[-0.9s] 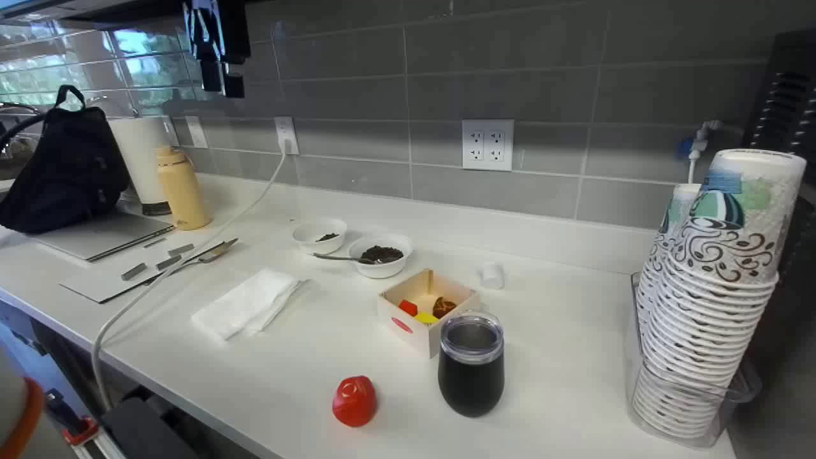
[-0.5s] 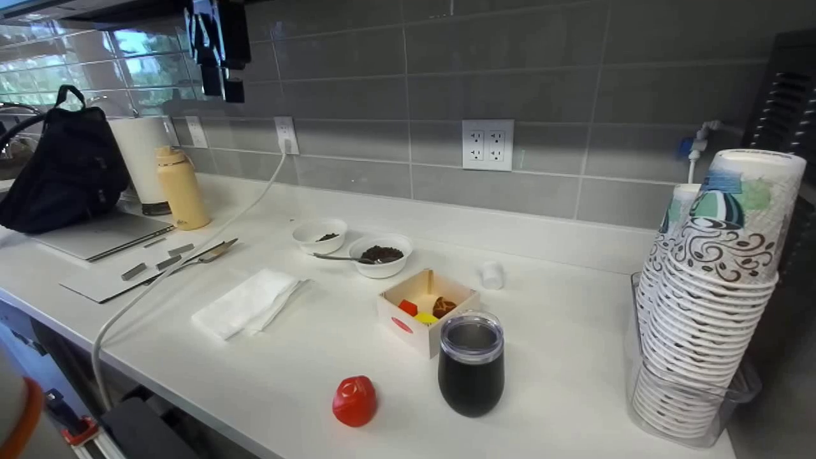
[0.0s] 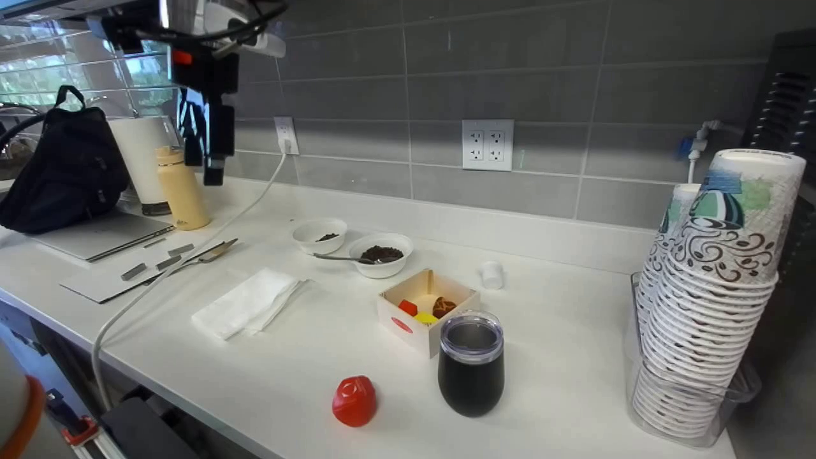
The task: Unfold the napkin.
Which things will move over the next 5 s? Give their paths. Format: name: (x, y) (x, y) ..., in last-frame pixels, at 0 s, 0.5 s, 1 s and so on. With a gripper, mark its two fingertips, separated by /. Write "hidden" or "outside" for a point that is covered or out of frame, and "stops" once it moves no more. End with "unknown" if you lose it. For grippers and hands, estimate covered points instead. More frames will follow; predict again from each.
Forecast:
white paper napkin: (249, 303) (249, 303) (249, 303) (249, 303) (249, 303) (249, 303) (249, 303) (249, 303) (250, 303) (256, 296) (264, 287)
gripper: (217, 184)/(198, 167) (203, 261)/(182, 237) (218, 283)/(197, 257) (221, 310)/(198, 284) (222, 332)/(199, 303) (223, 348)/(201, 318) (226, 352)/(208, 320) (227, 350)/(210, 318) (224, 343)/(216, 328) (225, 329)/(225, 328) (231, 306)/(231, 305)

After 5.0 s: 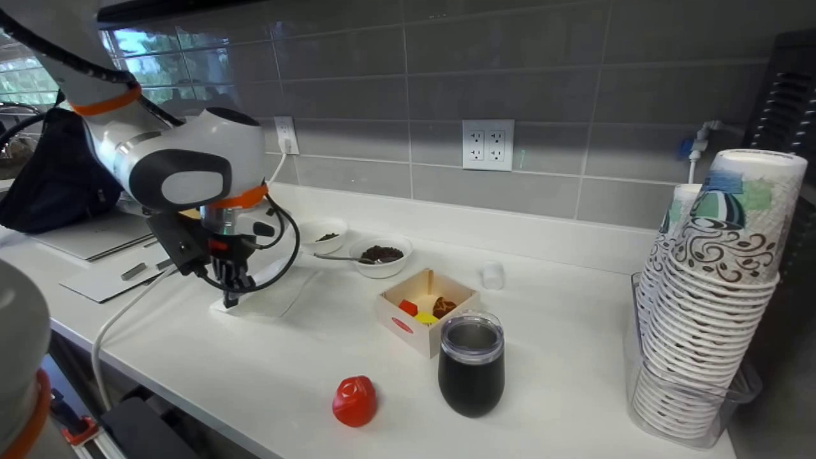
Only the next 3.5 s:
white paper napkin: (264, 287) (267, 275) (245, 292) (220, 308) (207, 316) (209, 319) (213, 323) (218, 324)
gripper: (231, 306)/(231, 305) (221, 275)/(220, 274) (192, 273)/(191, 273) (152, 302)/(152, 302) (134, 313)/(133, 313) (141, 313)/(131, 312) (157, 303)/(124, 297) (169, 297)/(132, 286)

